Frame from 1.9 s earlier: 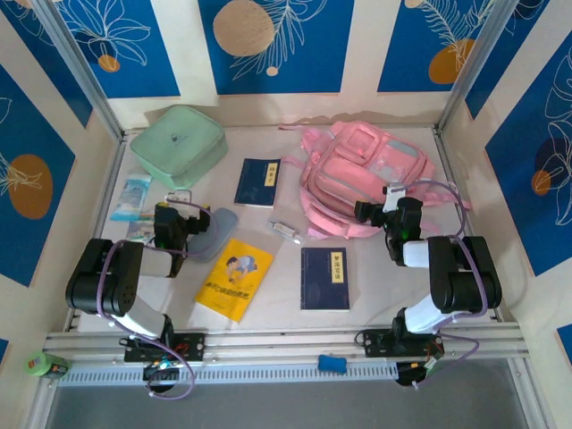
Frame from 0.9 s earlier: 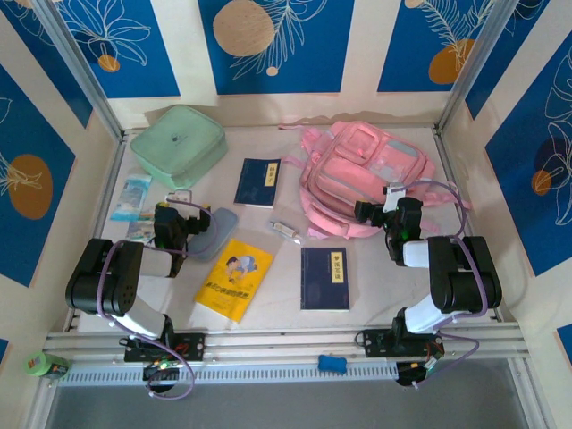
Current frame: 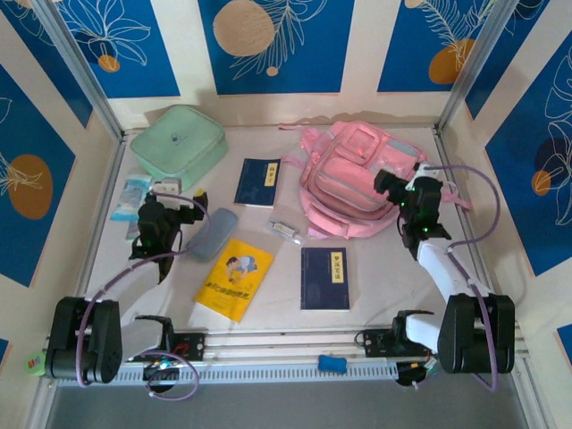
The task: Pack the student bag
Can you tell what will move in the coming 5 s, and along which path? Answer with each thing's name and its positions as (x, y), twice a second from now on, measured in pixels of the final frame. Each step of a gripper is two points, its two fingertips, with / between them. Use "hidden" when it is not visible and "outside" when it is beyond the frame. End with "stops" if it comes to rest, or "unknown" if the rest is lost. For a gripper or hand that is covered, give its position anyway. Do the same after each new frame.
pink backpack: (364, 179) (364, 179) (364, 179) (357, 176) (347, 172) (344, 170) (345, 169) (354, 169) (356, 171) (350, 174) (347, 175)
robot's left gripper: (166, 189)/(198, 190) (176, 194)/(202, 184) (227, 202)/(252, 198) (252, 204)/(277, 204) (254, 197)/(280, 196) (293, 213)/(319, 212) (303, 210)/(329, 208) (300, 193)/(326, 193) (284, 179)/(311, 180) (336, 220)/(358, 230) (349, 221)/(364, 229)
robot's right gripper: (387, 174)/(416, 185) (388, 199)/(409, 221) (369, 216)/(385, 233) (350, 212)/(358, 221) (331, 200)/(345, 212) (383, 195)/(395, 212) (385, 195)/(389, 202) (389, 200)/(390, 200) (384, 203)/(385, 204) (381, 206)/(381, 207) (379, 208)/(379, 209)

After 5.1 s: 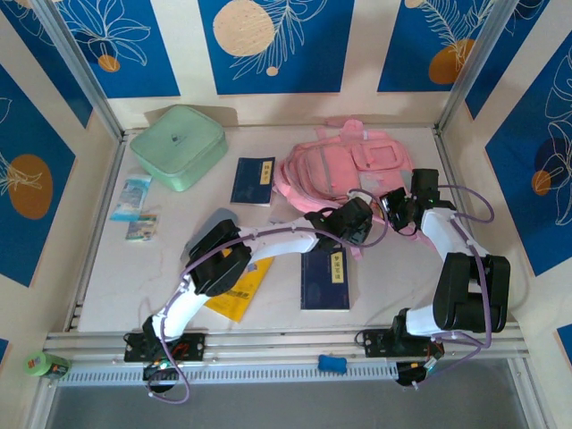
pink backpack: (347, 175) (346, 175) (350, 173) (354, 172) (354, 172) (354, 172) (356, 172) (361, 172) stops
robot's left gripper: (349, 219)/(363, 226) (358, 218)/(359, 219) (351, 219)/(352, 219) (336, 220)/(336, 220) (344, 218)/(345, 218) (344, 220)/(345, 220) (344, 220)/(344, 220) (336, 223)/(336, 223) (317, 214)/(318, 214) stops
robot's right gripper: (379, 208)/(379, 209) (378, 207)/(378, 208) (385, 204)/(385, 205) (394, 191)/(394, 192) (391, 187)/(398, 206) (358, 203)/(365, 223) (352, 208)/(356, 220) (364, 215)/(365, 216) (382, 203)/(383, 204) (373, 199)/(381, 216) (341, 204)/(348, 219)

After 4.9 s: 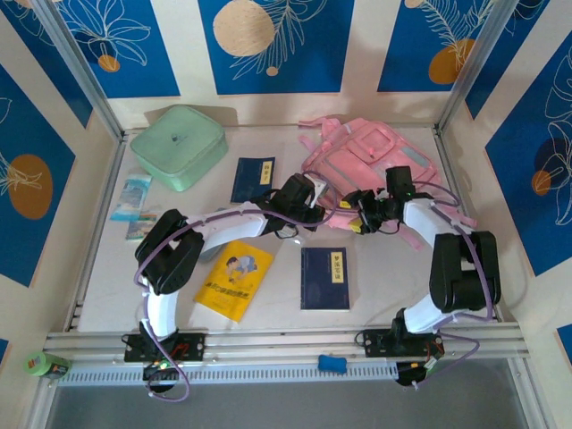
robot's left gripper: (320, 214)/(320, 214) (316, 214)/(316, 214) (314, 223)/(315, 224) (316, 212)/(317, 213) (335, 209)/(342, 215) (339, 208)/(345, 215) (341, 207)/(345, 212) (339, 206)/(339, 206) (311, 198)/(313, 200) (341, 209)/(348, 215) (341, 203)/(349, 210)
robot's right gripper: (343, 206)/(351, 223) (334, 209)/(334, 210) (354, 210)/(354, 210) (370, 209)/(371, 210) (370, 209)/(370, 209) (369, 209)/(369, 209) (368, 209)/(368, 209) (369, 208)/(369, 208) stops

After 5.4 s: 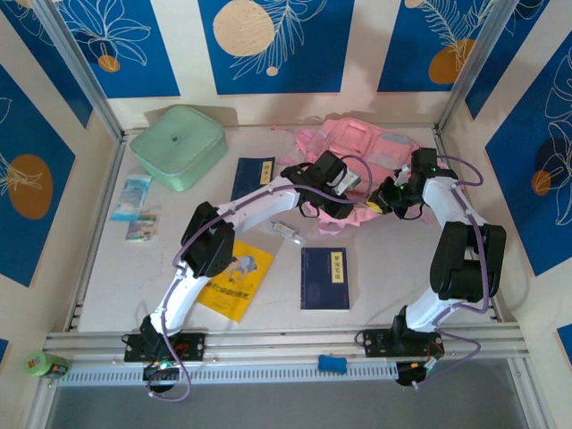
robot's left gripper: (338, 204)/(346, 210) (339, 201)/(348, 207) (343, 200)/(344, 201) (334, 194)/(334, 194) (323, 193)/(323, 193) (316, 189)/(317, 189) (310, 191)/(316, 195) (311, 190)/(317, 196) (311, 192)/(317, 198) (312, 193)/(314, 195) (309, 193)/(309, 193)
robot's right gripper: (369, 205)/(370, 205) (369, 204)/(369, 205) (371, 204)/(371, 204) (373, 201)/(373, 202) (378, 197)/(380, 200) (350, 193)/(359, 198) (342, 190)/(353, 195) (350, 204)/(362, 218) (350, 203)/(360, 219) (351, 204)/(360, 220) (365, 210)/(367, 215)

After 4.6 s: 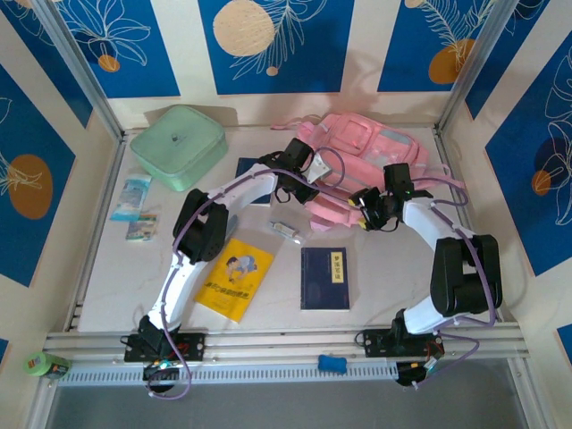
robot's left gripper: (313, 193)/(313, 194) (308, 193)/(308, 193) (304, 194)/(305, 194) (304, 195)/(304, 195) (321, 203)/(321, 203) (327, 204)/(327, 204) (307, 197)/(317, 197) (321, 204)/(331, 195) (325, 208)/(333, 200) stops
robot's right gripper: (353, 204)/(361, 219) (370, 211)/(371, 213) (354, 203)/(362, 218) (350, 208)/(354, 217) (380, 212)/(380, 213) (390, 211)/(390, 212) (379, 200)/(385, 210) (361, 203)/(368, 214) stops

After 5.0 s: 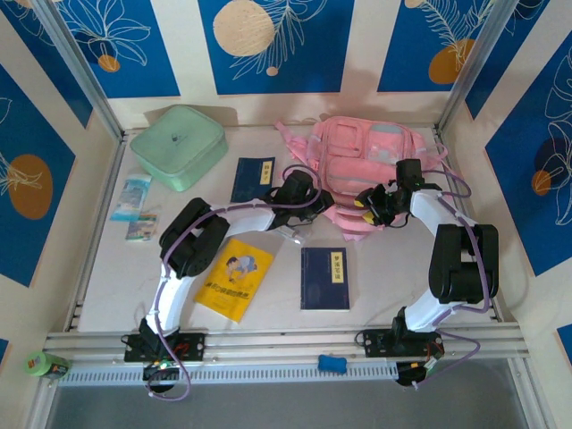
pink backpack: (367, 173) (367, 173) (367, 173) (367, 173) (367, 174) (368, 176) (366, 178) (364, 178) (363, 178) (360, 177) (353, 176)
robot's left gripper: (325, 208)/(332, 202) (328, 203)/(335, 199) (331, 202)/(338, 198) (335, 204)/(337, 202) (337, 201)/(337, 201) (328, 207)/(328, 207) (321, 197)/(321, 197) (322, 194)/(322, 194) (320, 193)/(320, 192) (315, 188)/(316, 188) (291, 168)/(292, 168)
robot's right gripper: (357, 205)/(365, 216) (357, 205)/(365, 216) (357, 205)/(365, 216) (357, 206)/(364, 217) (360, 211)/(365, 219) (381, 218)/(381, 218) (366, 205)/(372, 209) (334, 201)/(345, 202) (328, 204)/(337, 204) (326, 205)/(327, 205) (324, 203)/(325, 203)

